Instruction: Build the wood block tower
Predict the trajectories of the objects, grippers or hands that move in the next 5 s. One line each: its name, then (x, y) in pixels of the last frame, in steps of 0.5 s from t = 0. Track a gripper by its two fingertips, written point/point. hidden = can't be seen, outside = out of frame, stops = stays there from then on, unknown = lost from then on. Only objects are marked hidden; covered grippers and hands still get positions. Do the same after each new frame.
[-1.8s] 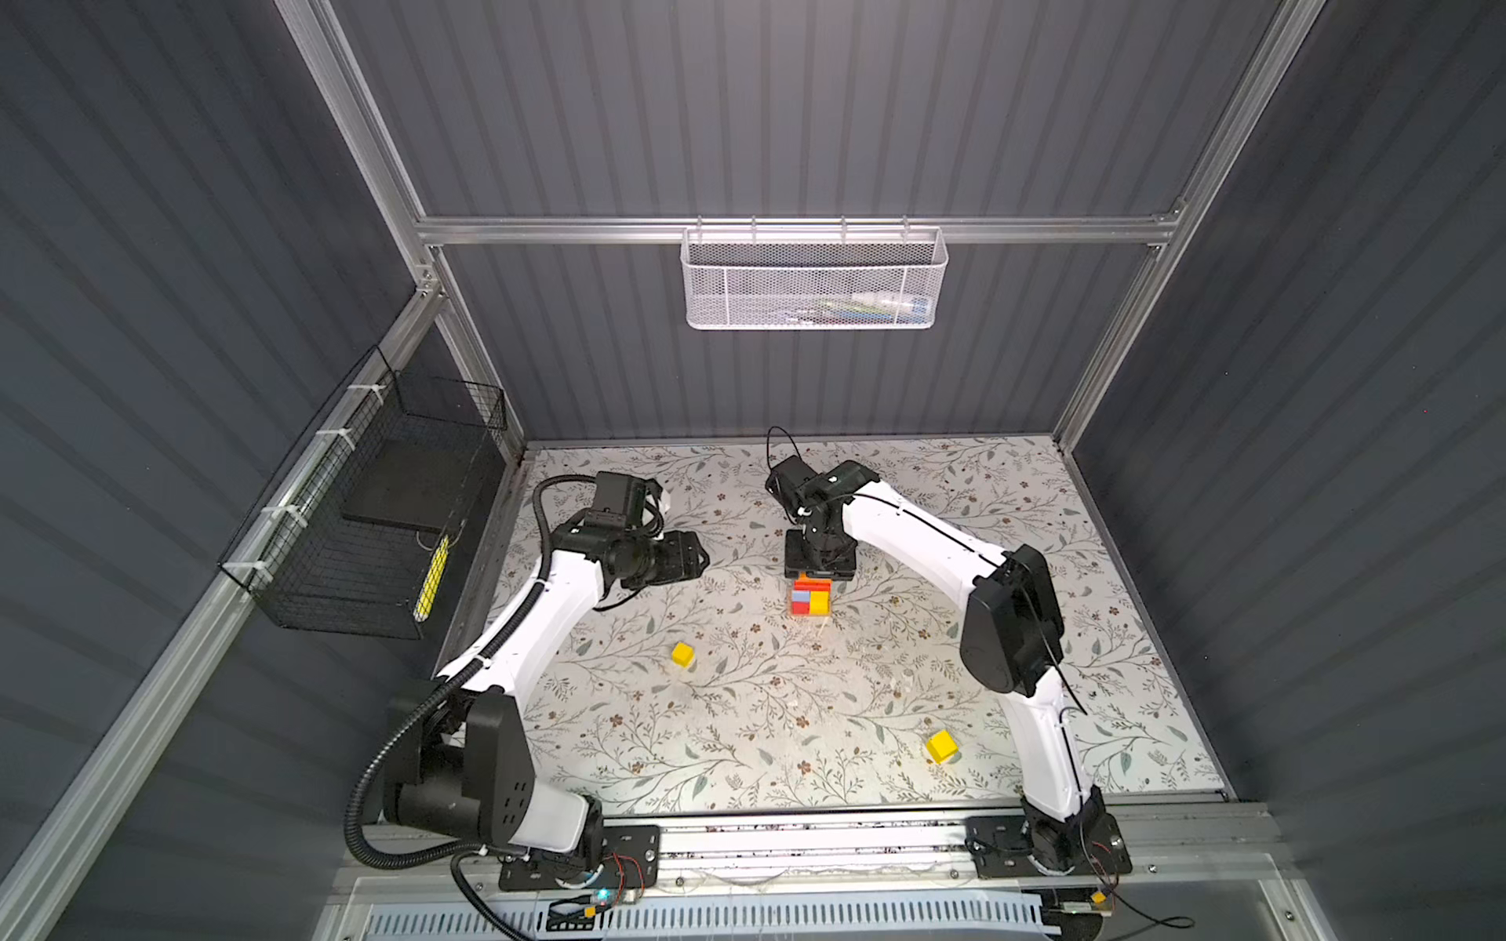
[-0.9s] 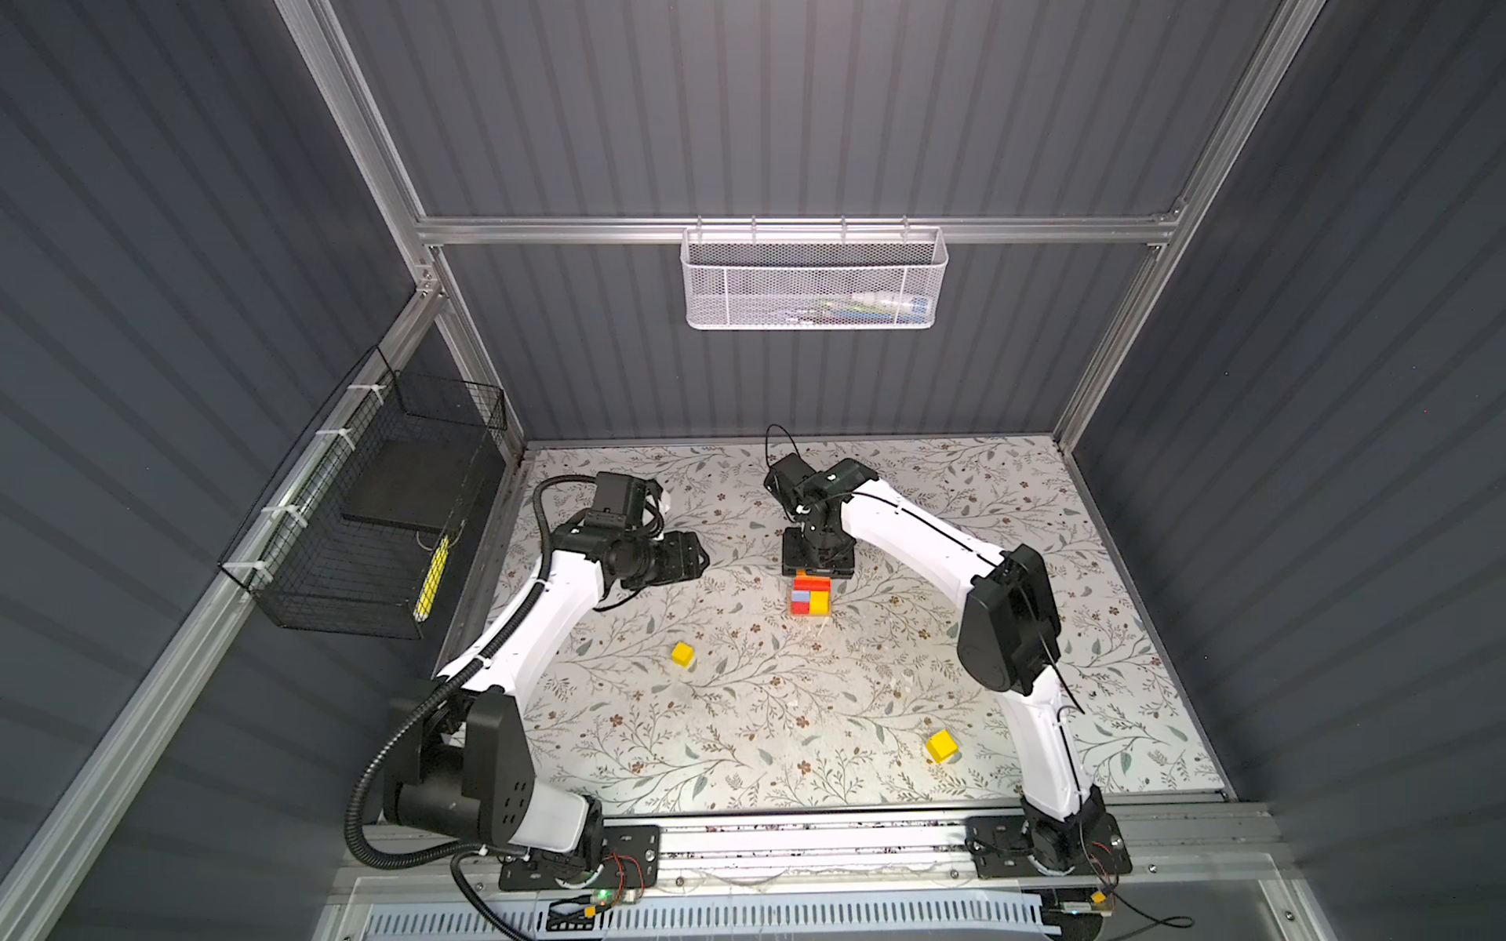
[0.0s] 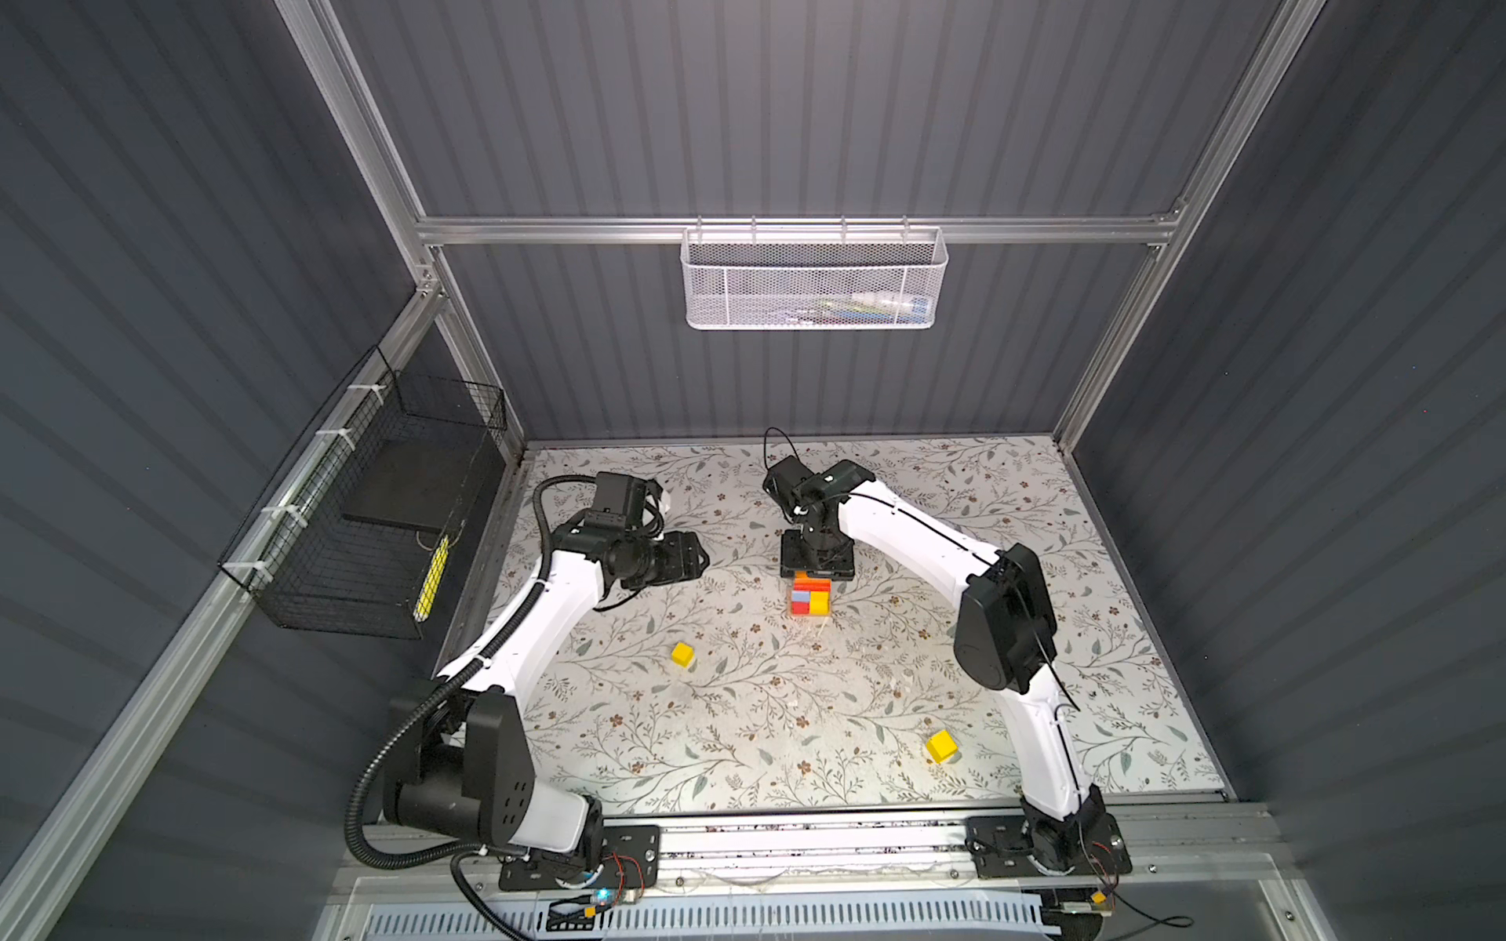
robot's left gripper: (668, 569)/(707, 561) (668, 569)/(707, 561) (668, 570)/(707, 562) (668, 573)/(707, 564) (668, 573)/(707, 564) (670, 573)/(708, 565) (718, 550)/(757, 555) (826, 574)/(862, 601) (905, 651)/(932, 694) (926, 686)/(949, 732) (940, 727)/(958, 767)
robot's right gripper: (790, 577)/(830, 579) (792, 578)/(827, 579) (792, 578)/(827, 580) (791, 579)/(828, 581) (789, 578)/(830, 581) (785, 561)/(845, 568) (852, 549)/(911, 568) (924, 536)/(976, 568) (993, 528)/(1034, 572) (1020, 532)/(1049, 584) (1036, 527)/(1059, 582)

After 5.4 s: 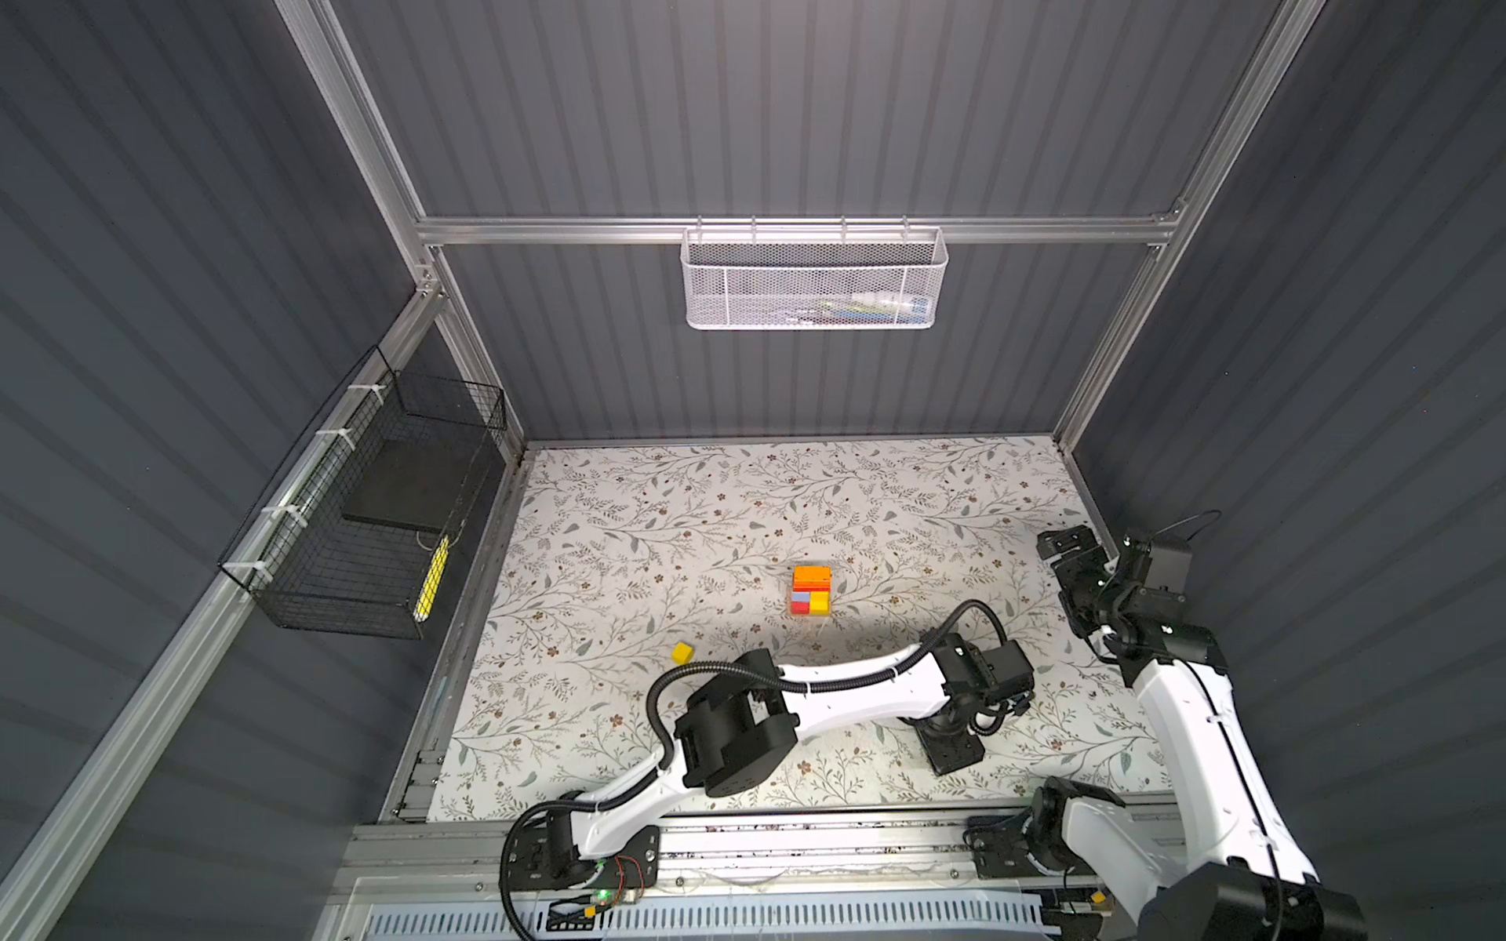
robot's left gripper: (934, 736)/(951, 771) (936, 736)/(949, 759) (935, 734)/(948, 759) (934, 735)/(944, 752) (926, 679)/(940, 695) (834, 575)/(851, 581) (807, 559)/(824, 560) stops
robot's right gripper: (1042, 535)/(1065, 590) (1044, 539)/(1067, 594) (1042, 542)/(1065, 597) (1042, 542)/(1065, 598) (1030, 542)/(1052, 595) (993, 530)/(1017, 577) (968, 527)/(991, 570) stops

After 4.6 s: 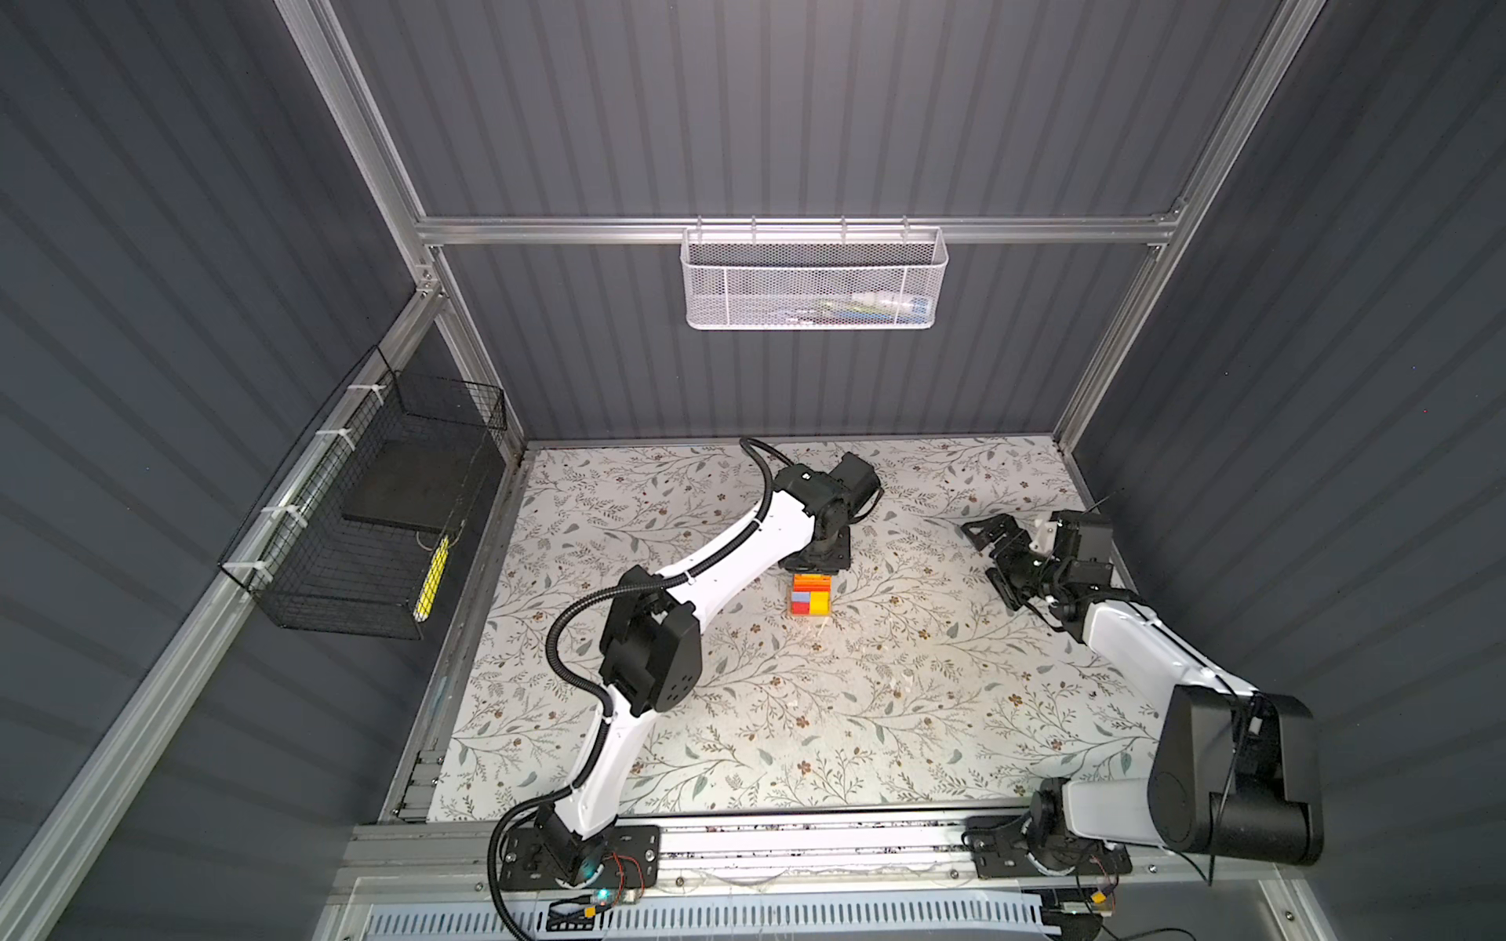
robot's left gripper: (803, 565)/(819, 565) (803, 565)/(820, 566) (803, 566)/(819, 566) (804, 566)/(820, 566) (803, 566)/(819, 566) (800, 567)/(820, 567) (796, 567)/(824, 567) (785, 553)/(835, 554) (706, 519)/(775, 521) (645, 629)/(703, 631) (657, 647)/(700, 643)

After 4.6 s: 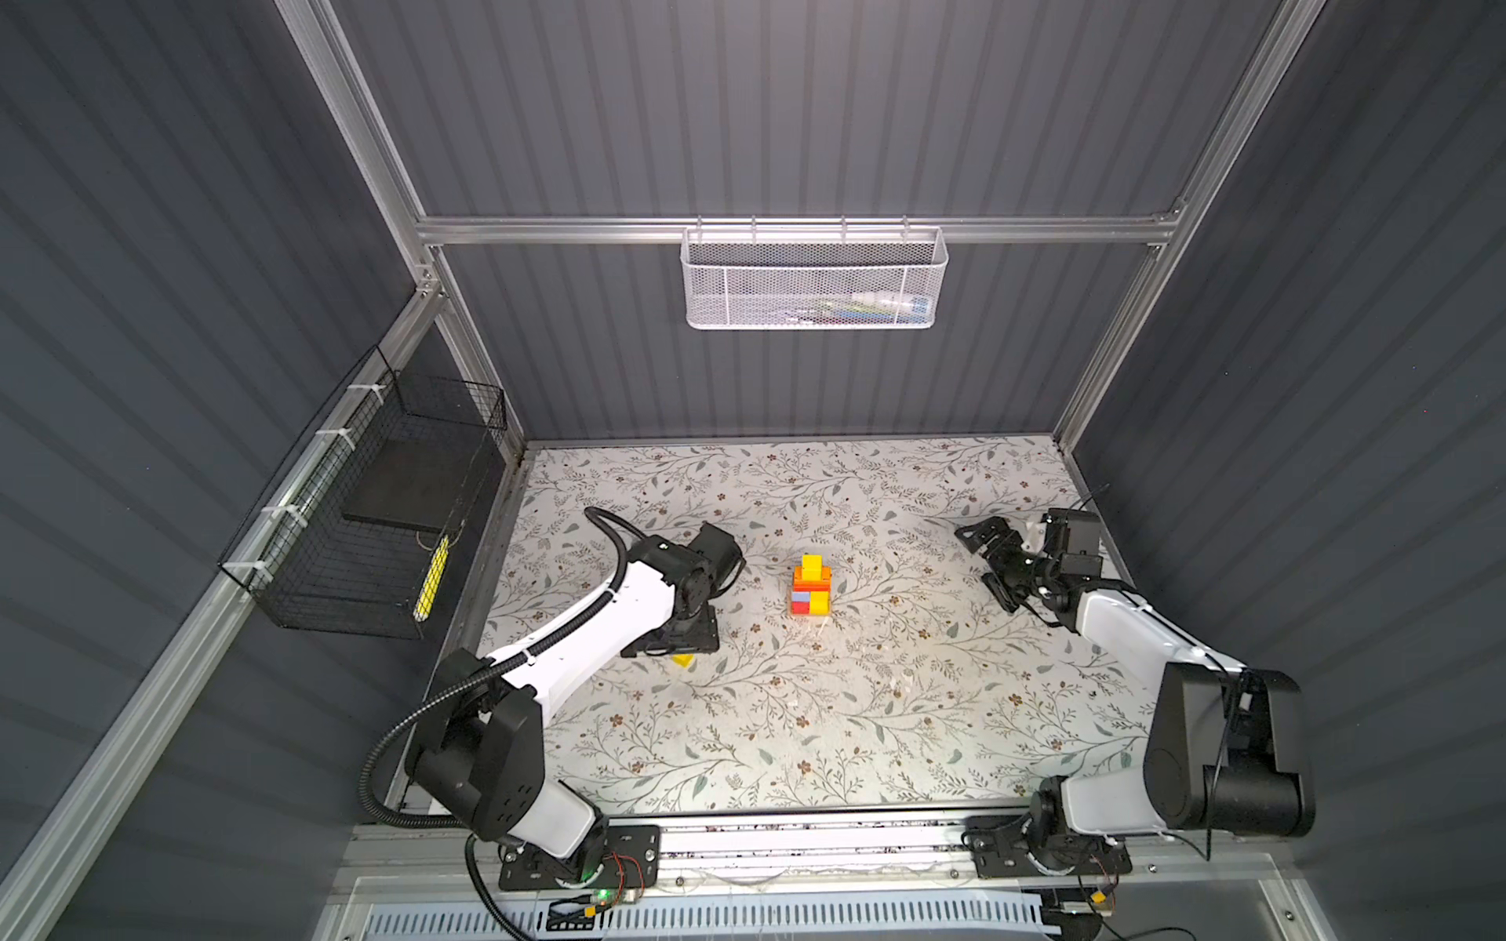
robot's left gripper: (638, 647)/(694, 643) (661, 644)/(702, 642) (669, 647)/(704, 649) (676, 652)/(706, 653) stops

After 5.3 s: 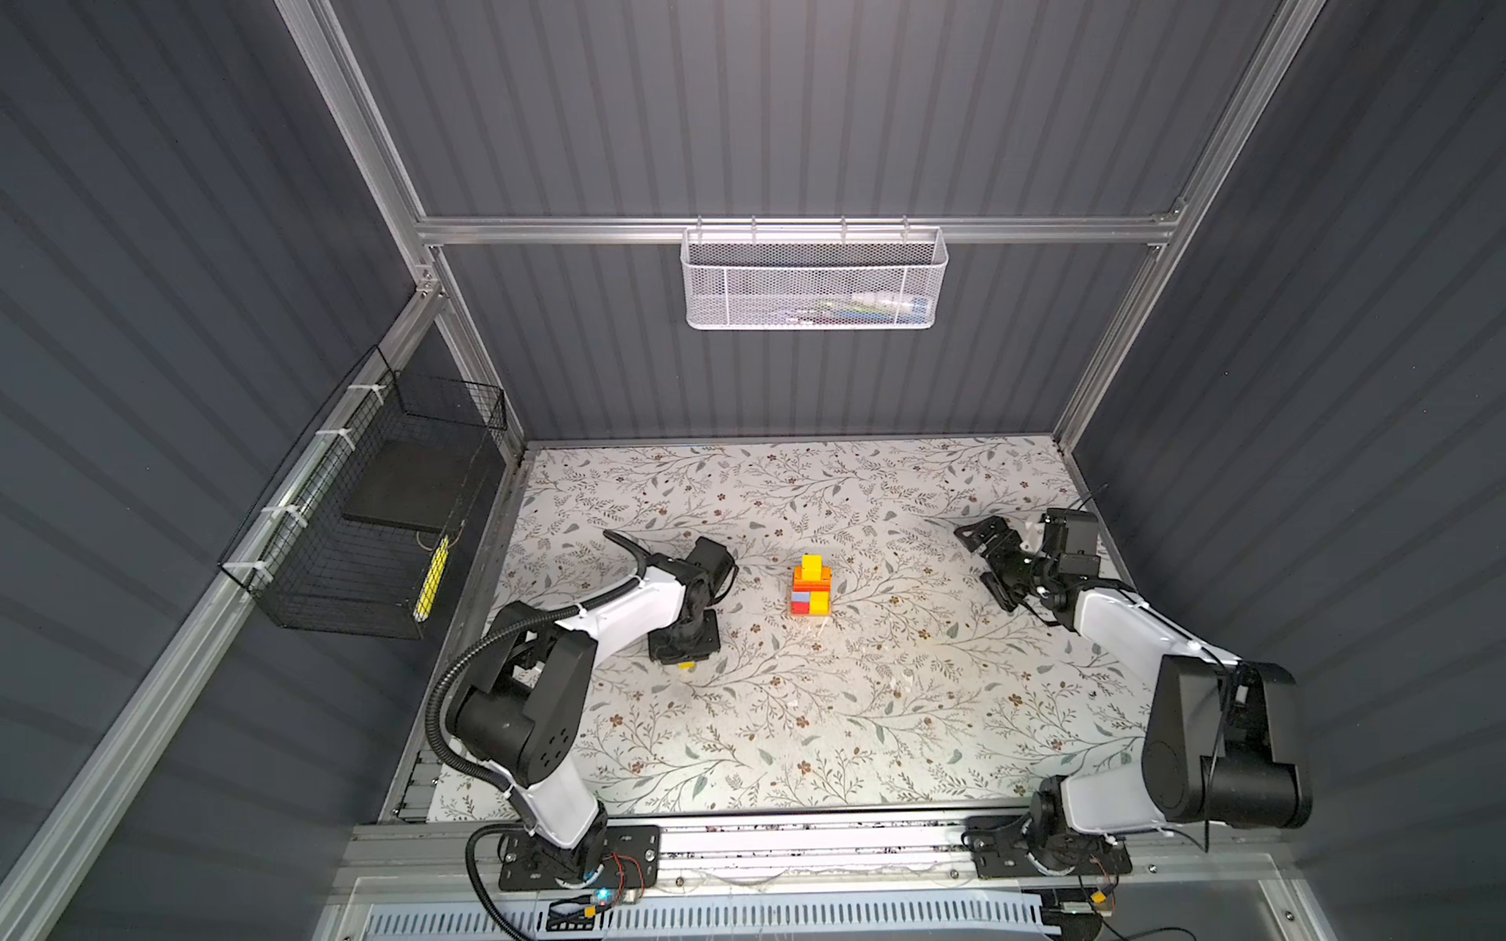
robot's left gripper: (678, 657)/(692, 655) (713, 572)/(727, 569) (786, 544)/(801, 543) (813, 544)/(827, 544) (813, 549)/(828, 549) (806, 550)/(821, 551) stops

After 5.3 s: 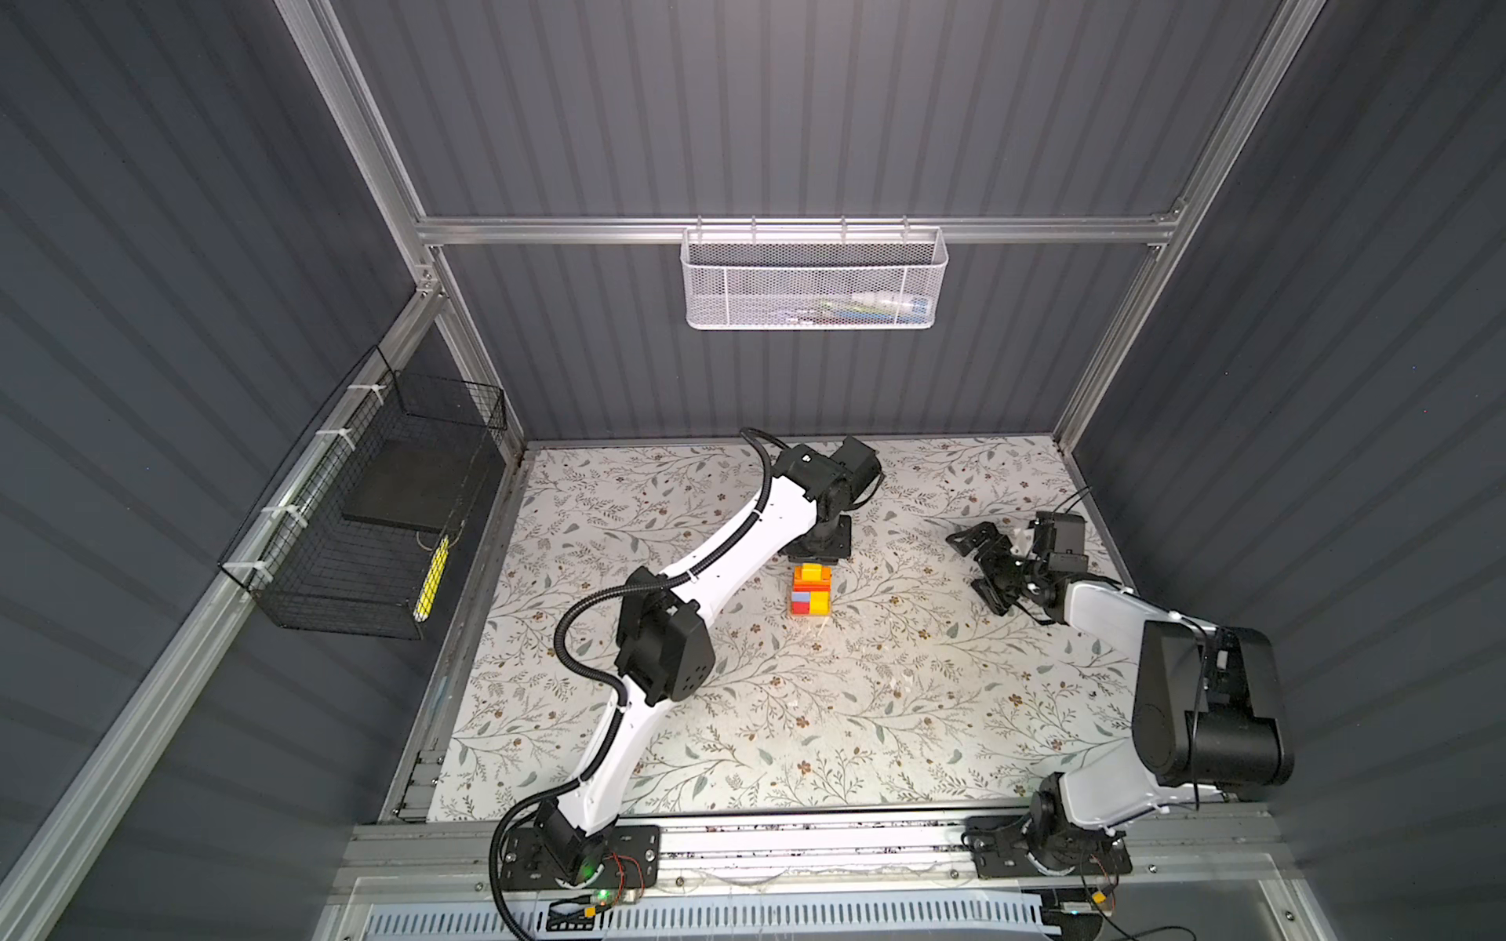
robot's left gripper: (806, 559)/(821, 560) (803, 559)/(823, 560) (805, 559)/(822, 560) (806, 559)/(822, 559) (804, 558)/(824, 558) (797, 556)/(835, 556) (783, 535)/(845, 534) (692, 504)/(758, 499) (564, 533)/(628, 514) (548, 595)/(605, 574) (561, 589)/(617, 575)
robot's right gripper: (947, 539)/(970, 582) (946, 541)/(969, 584) (946, 540)/(969, 583) (946, 541)/(969, 583) (946, 541)/(969, 583) (946, 541)/(969, 583) (946, 541)/(969, 583) (964, 538)/(992, 582) (1007, 519)/(1050, 558) (1005, 559)/(1064, 577) (987, 570)/(1044, 581)

